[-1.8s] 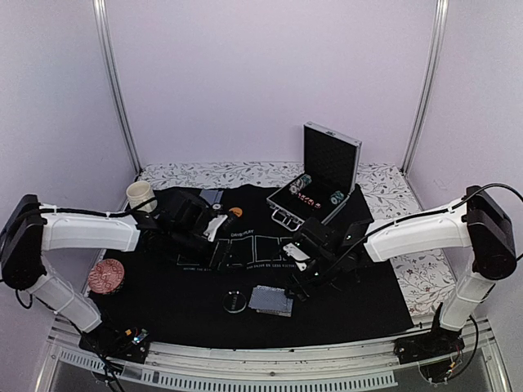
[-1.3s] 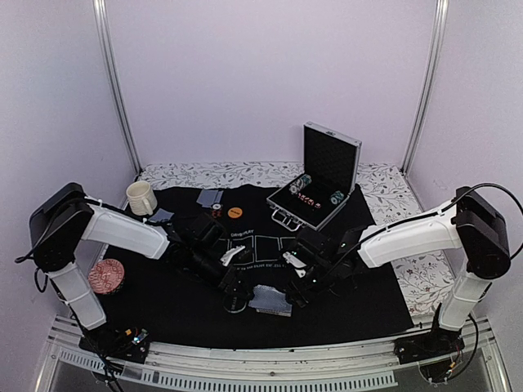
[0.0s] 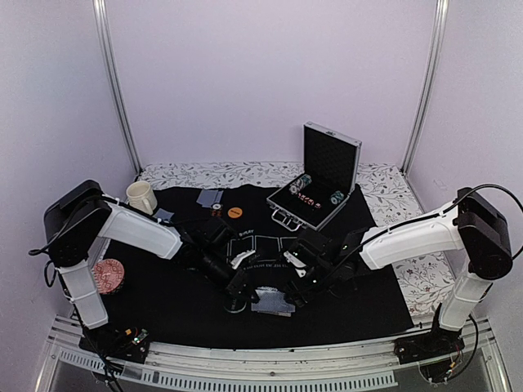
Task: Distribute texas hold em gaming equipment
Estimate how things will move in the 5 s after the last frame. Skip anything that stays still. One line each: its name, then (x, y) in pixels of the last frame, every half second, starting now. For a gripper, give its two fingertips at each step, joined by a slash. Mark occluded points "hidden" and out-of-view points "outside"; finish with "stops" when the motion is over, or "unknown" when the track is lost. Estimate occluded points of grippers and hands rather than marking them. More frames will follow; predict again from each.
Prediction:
blue-backed playing card (face card): (272, 300) (269, 300) (265, 300) (259, 288) (244, 265) (223, 253) (210, 251) (206, 248) (201, 248) (196, 243) (187, 226)
left gripper: (254, 301)/(259, 298) (252, 303)/(256, 299) (249, 301)/(253, 298) (244, 289)/(247, 285) (230, 269)/(232, 265) (210, 258)/(212, 255) (198, 256)/(201, 253) (194, 254)/(197, 251) (191, 253)/(193, 250) (186, 248)/(188, 245) (178, 232)/(180, 229)
right gripper: (286, 298)/(300, 306) (286, 298)/(300, 306) (286, 298)/(300, 306) (290, 289)/(303, 298) (330, 256)/(339, 264) (369, 229)/(373, 235) (374, 226)/(377, 232) (376, 227)/(379, 233) (379, 228)/(382, 234) (383, 222)/(386, 226) (381, 205)/(385, 209)

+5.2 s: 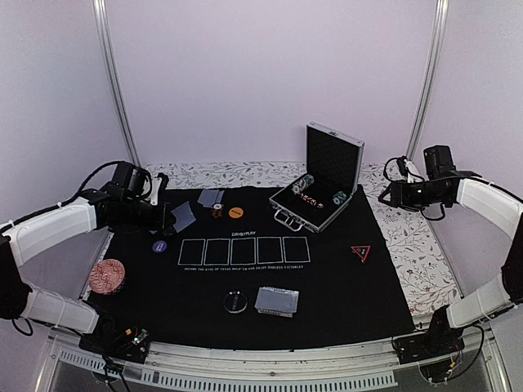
left gripper: (173, 222)/(176, 219) (172, 232)/(176, 229) (173, 234)/(177, 232) (181, 254)/(188, 253) (190, 269)/(199, 267) (199, 273)/(208, 271) (208, 277)/(217, 274) (217, 281)/(226, 278) (227, 285)/(236, 281) (236, 289)/(245, 285) (245, 293)/(254, 289)
right gripper: (378, 198)/(382, 202) (377, 195)/(380, 199) (377, 195)/(380, 199) (376, 195)/(380, 199) (371, 201)/(375, 205) (358, 214)/(365, 219) (346, 227)/(354, 232) (334, 240)/(344, 245) (322, 253)/(333, 259) (309, 267)/(323, 272) (297, 280)/(312, 286)

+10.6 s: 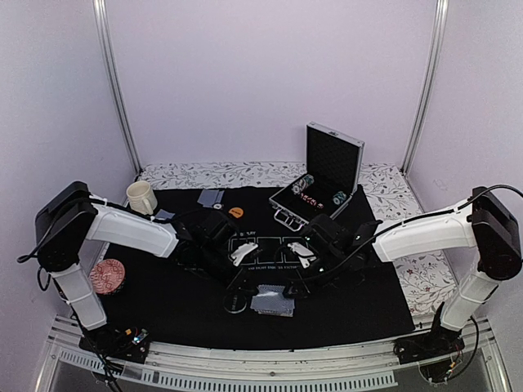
blue-backed playing card (red pips): (273, 297) (273, 299) (271, 297) (270, 297) (267, 297) (266, 298) (265, 299) (264, 299) (265, 300) (264, 300) (258, 289)
blue-backed playing card: hidden hidden hidden hidden hidden hidden hidden (265, 302) (265, 302) (265, 302) (259, 292)
left gripper: (253, 296)/(258, 291) (252, 299)/(257, 295) (255, 300)/(260, 296) (254, 299)/(259, 296) (253, 298)/(257, 295) (251, 298)/(254, 295) (248, 298)/(252, 295) (248, 297)/(251, 294) (249, 297)/(253, 294) (249, 297)/(253, 293) (243, 286)/(247, 283)
right gripper: (284, 293)/(293, 297) (280, 298)/(288, 301) (277, 300)/(286, 304) (275, 301)/(284, 304) (272, 301)/(281, 303) (271, 301)/(280, 303) (279, 298)/(287, 301) (284, 293)/(293, 296) (294, 279)/(304, 283) (292, 287)/(300, 291) (291, 293)/(298, 296)

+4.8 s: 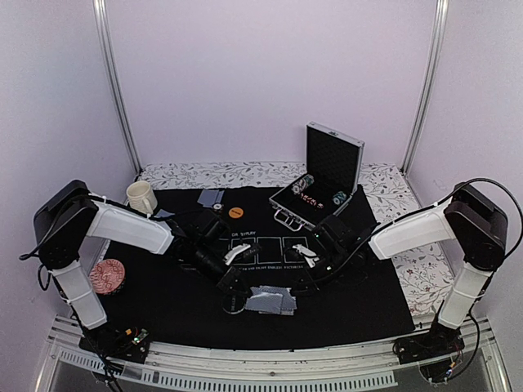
blue-backed playing card (red pips): (264, 300) (249, 271) (244, 251) (250, 244) (251, 238) (239, 234) (227, 231) (215, 228) (214, 245) hidden hidden
blue-backed playing card: (265, 302) (250, 274) (244, 256) (250, 251) (250, 252) (241, 266) (231, 281) (221, 295) (218, 299) stops
left gripper: (248, 296)/(253, 293) (235, 268)/(238, 265) (229, 250)/(232, 246) (233, 244)/(235, 240) (233, 239)/(235, 236) (223, 240)/(226, 237) (213, 240)/(216, 238) (203, 241)/(207, 238) (204, 260)/(210, 258) (213, 276)/(226, 275) (213, 281)/(230, 277)
right gripper: (290, 292)/(297, 296) (292, 293)/(300, 297) (290, 282)/(296, 286) (282, 256)/(286, 260) (278, 237)/(281, 244) (286, 240)/(291, 247) (293, 242)/(300, 250) (300, 244)/(309, 253) (302, 245)/(311, 254) (302, 248)/(311, 257) (297, 244)/(307, 251)

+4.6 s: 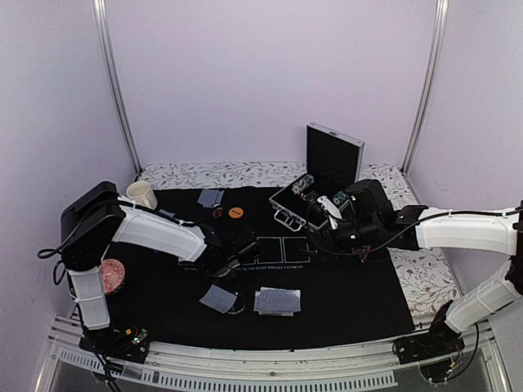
blue-backed playing card: (218, 299) (218, 299) (218, 299) (218, 299) (218, 299) (219, 297) (223, 281) (232, 272) (235, 270) (238, 269) hidden
left gripper: (214, 278)/(229, 278) (212, 282)/(230, 277) (195, 291)/(212, 287) (191, 299)/(204, 294) (196, 301)/(207, 295) (201, 297)/(210, 291) (210, 271)/(218, 265) (218, 259)/(224, 254) (220, 262)/(225, 257) (223, 264)/(226, 260) (223, 254)/(227, 251)
right gripper: (302, 248)/(311, 257) (296, 243)/(306, 250) (260, 261)/(269, 265) (233, 274)/(240, 278) (220, 286)/(226, 289) (217, 289)/(221, 292) (222, 270)/(225, 273) (229, 261)/(233, 264) (233, 258)/(238, 263) (241, 255)/(246, 261) (275, 243)/(283, 250)

